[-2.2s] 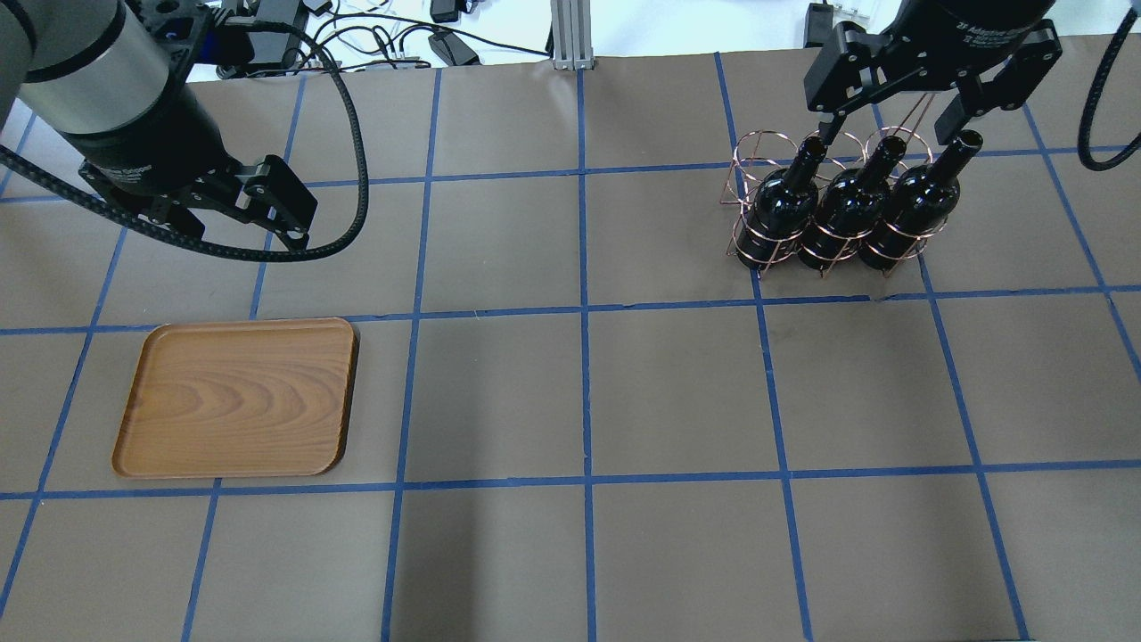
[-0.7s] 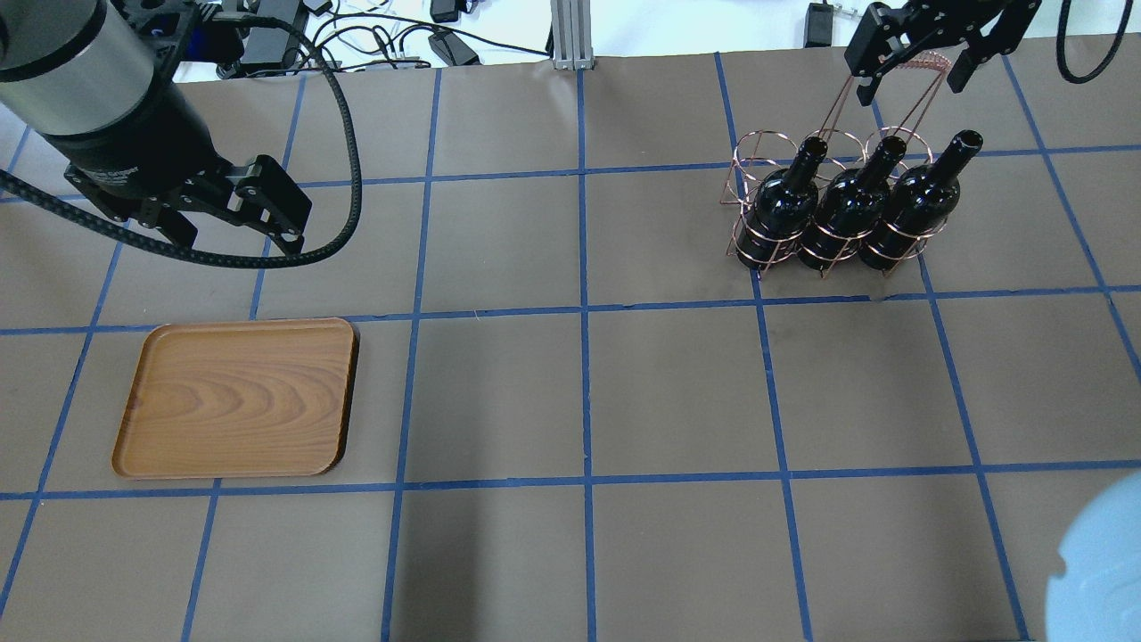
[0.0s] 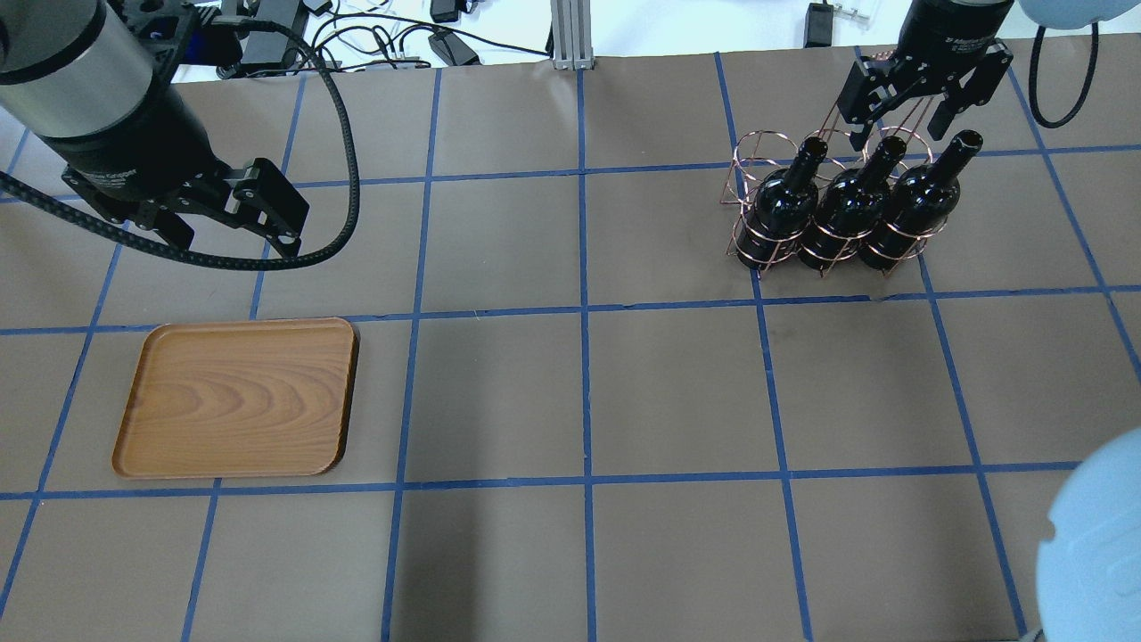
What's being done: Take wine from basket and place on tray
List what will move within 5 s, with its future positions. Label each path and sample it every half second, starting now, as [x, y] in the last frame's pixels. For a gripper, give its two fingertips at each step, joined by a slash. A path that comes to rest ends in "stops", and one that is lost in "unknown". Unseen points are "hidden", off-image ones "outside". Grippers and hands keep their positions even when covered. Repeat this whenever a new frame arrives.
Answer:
dark wine bottle: [852, 207] [852, 207] [853, 206] [876, 184] [885, 171] [719, 261] [545, 317] [441, 328] [426, 341] stops
robot's left gripper: [192, 245]/[291, 252] [192, 245]/[291, 254] [193, 246]/[292, 255] [193, 246]/[292, 255] [182, 244]/[282, 254] [173, 237]/[275, 248] [144, 233]/[247, 238] [120, 234]/[224, 237] [120, 240]/[224, 242] [123, 246]/[226, 248] [158, 247]/[259, 248]
robot's right gripper: [860, 145]/[932, 135] [861, 156]/[916, 148] [870, 158]/[896, 155] [899, 114]/[928, 109] [907, 106]/[943, 100] [714, 213]/[747, 212] [527, 271]/[557, 274] [420, 292]/[449, 299] [401, 300]/[445, 310] [478, 221]/[566, 231] [646, 145]/[738, 152]

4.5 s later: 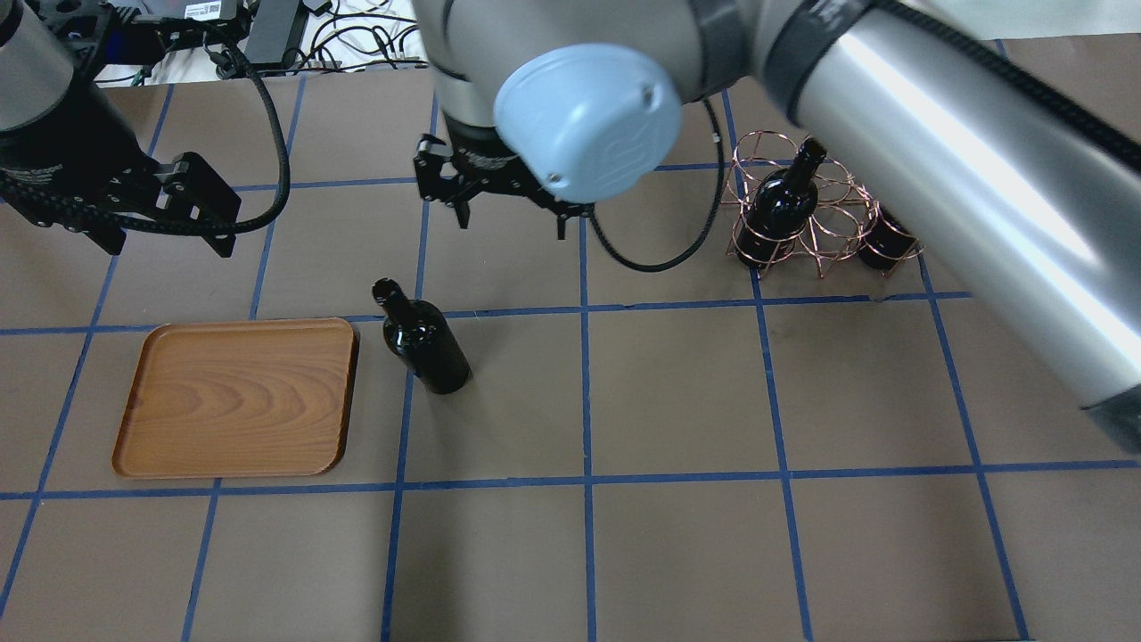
dark wine bottle: [424, 341] [424, 341] [424, 341] [424, 341] [424, 341] [424, 341] [424, 341] [424, 341] [412, 326] [350, 288] [244, 300]
robot's left gripper: [123, 246]/[225, 248] [156, 247]/[257, 248] [260, 275]/[353, 280] [324, 293]/[407, 294] [352, 293]/[426, 296] [362, 300]/[427, 303] [371, 305]/[420, 308] [376, 308]/[417, 310] [383, 307]/[410, 308] [313, 248]/[343, 252] [173, 243]/[201, 248]
robot's right gripper: [473, 223]/[561, 233] [641, 148]/[733, 155] [768, 139]/[864, 134] [799, 132]/[898, 122] [802, 104]/[902, 100] [812, 103]/[913, 101] [804, 107]/[905, 105] [789, 133]/[888, 128] [790, 120]/[890, 114] stops

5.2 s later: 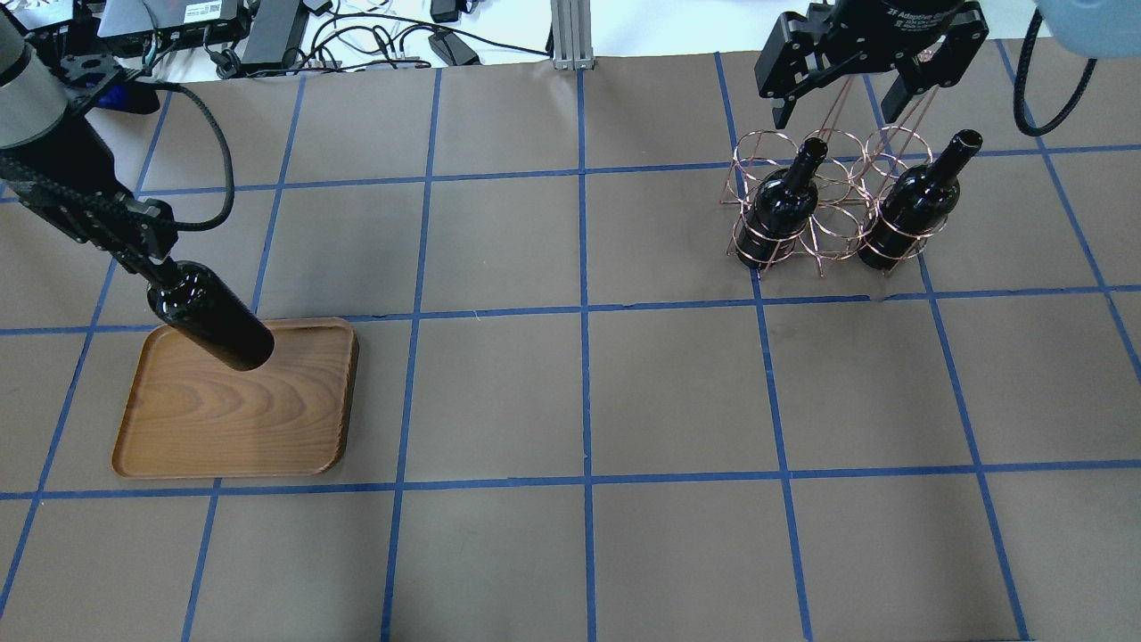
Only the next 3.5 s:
dark wine bottle: [203, 312] [198, 327] [193, 342] [192, 351] [193, 357] stops
robot's left gripper: [141, 265]/[169, 271] [120, 302]/[145, 307] [124, 305]/[148, 310] [125, 307]/[149, 312] [126, 309]/[150, 313] [89, 294]/[152, 304] [24, 262]/[119, 267] [140, 219]/[242, 225]

